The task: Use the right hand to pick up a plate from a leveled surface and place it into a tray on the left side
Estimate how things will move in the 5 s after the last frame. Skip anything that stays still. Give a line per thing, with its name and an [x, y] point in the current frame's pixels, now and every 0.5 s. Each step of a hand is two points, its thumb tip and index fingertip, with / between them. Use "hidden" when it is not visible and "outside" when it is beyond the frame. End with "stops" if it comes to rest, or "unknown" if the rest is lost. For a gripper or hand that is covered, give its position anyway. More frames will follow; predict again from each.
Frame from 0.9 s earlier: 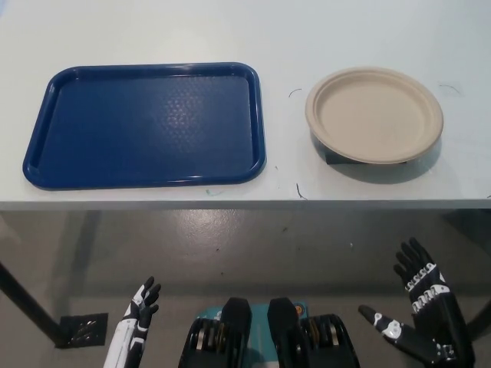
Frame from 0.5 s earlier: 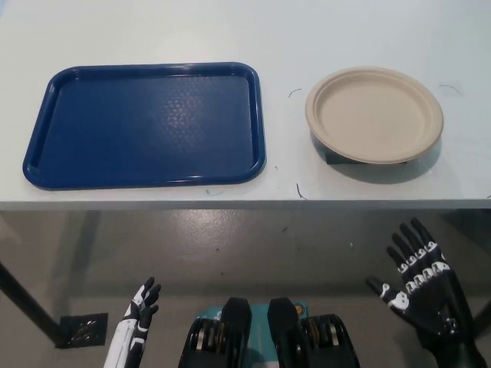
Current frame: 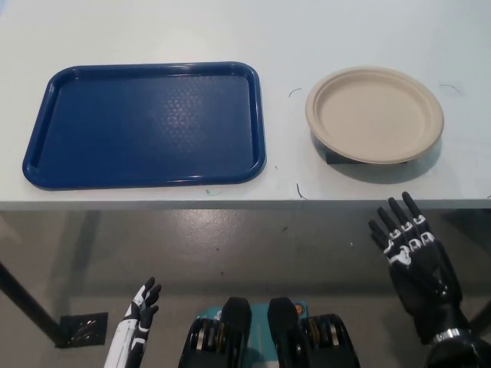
beige paper plate: [375, 115] [375, 115] [375, 115] [375, 115] [375, 115] [375, 115] [375, 115] [375, 115] [376, 113] [378, 104] [345, 87]
left hand: [148, 309]/[152, 278] [149, 308]/[153, 276] [151, 304]/[153, 271] [152, 305]/[153, 271] [152, 305]/[154, 271] [154, 305]/[156, 271] [155, 306]/[157, 272] stops
right hand: [374, 235]/[405, 194] [388, 197]/[399, 178] [405, 183]/[400, 170] [406, 188]/[398, 179] [400, 189]/[391, 184] [401, 173]/[392, 170] [404, 170]/[394, 169] [399, 151]/[390, 155] [393, 133]/[388, 145] [395, 133]/[391, 143] [378, 114]/[377, 124]

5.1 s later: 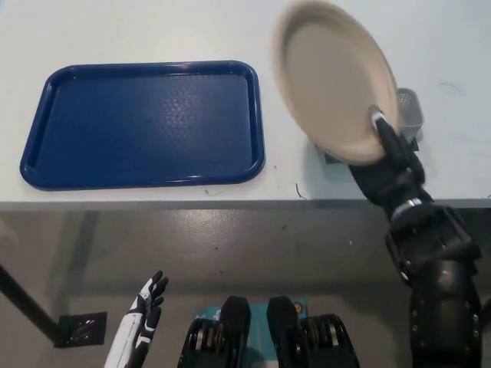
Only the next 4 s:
beige paper plate: [336, 83] [211, 55] [174, 55] [156, 90] [164, 79] [245, 94] [273, 114] [273, 114] [269, 116]
left hand: [157, 307]/[160, 271] [158, 307]/[161, 271] [162, 309]/[165, 272] [166, 311]/[170, 274] [173, 312]/[178, 275] [174, 316]/[179, 282] [175, 318]/[180, 287] stops
right hand: [374, 110]/[373, 119] [263, 72]/[274, 77] [219, 68]/[232, 70] [167, 63]/[204, 60] [170, 51]/[204, 31] [262, 84]/[298, 50] [344, 75]/[387, 25] [392, 57]/[437, 0] [420, 308]/[470, 228]

